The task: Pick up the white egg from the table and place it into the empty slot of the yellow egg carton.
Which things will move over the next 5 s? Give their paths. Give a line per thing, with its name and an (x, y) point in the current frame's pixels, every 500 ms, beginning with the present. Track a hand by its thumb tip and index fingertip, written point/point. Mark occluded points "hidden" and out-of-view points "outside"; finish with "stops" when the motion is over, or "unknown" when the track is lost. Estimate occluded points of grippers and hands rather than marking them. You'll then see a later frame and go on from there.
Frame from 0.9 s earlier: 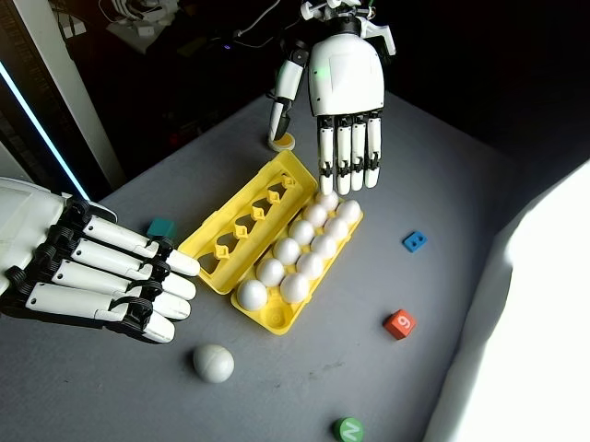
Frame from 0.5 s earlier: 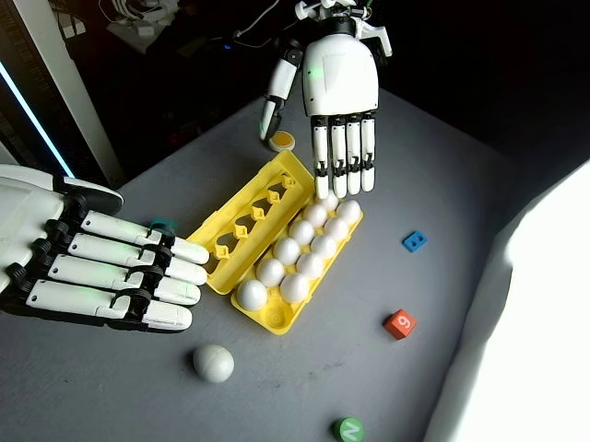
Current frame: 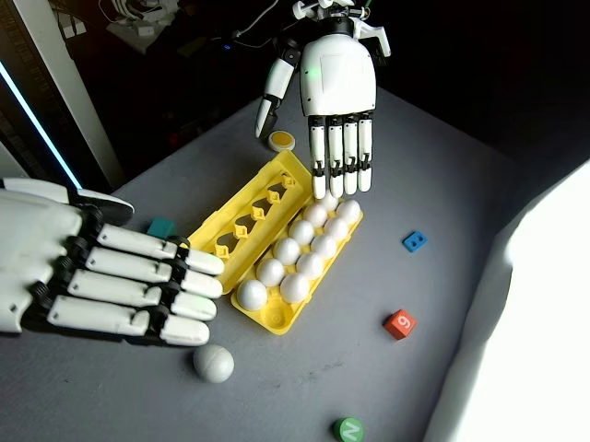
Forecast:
left robot hand: (133, 211)/(223, 267) (155, 265)/(233, 325) (178, 319)/(243, 383) (197, 324)/(250, 399) (208, 333)/(255, 413) (214, 327)/(259, 398) (214, 322)/(259, 388) (210, 334)/(255, 387) (207, 345)/(253, 382) (212, 339)/(257, 376) (251, 298)/(297, 331)

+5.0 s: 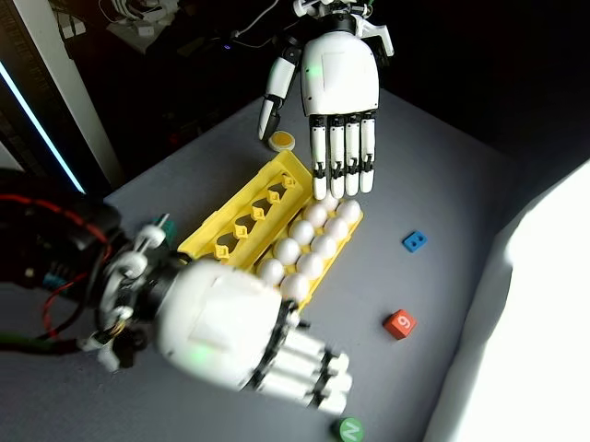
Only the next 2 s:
left robot hand: (255, 294)/(301, 327) (263, 284)/(305, 308) (231, 267)/(283, 322) (199, 250)/(261, 336) (170, 235)/(242, 349)

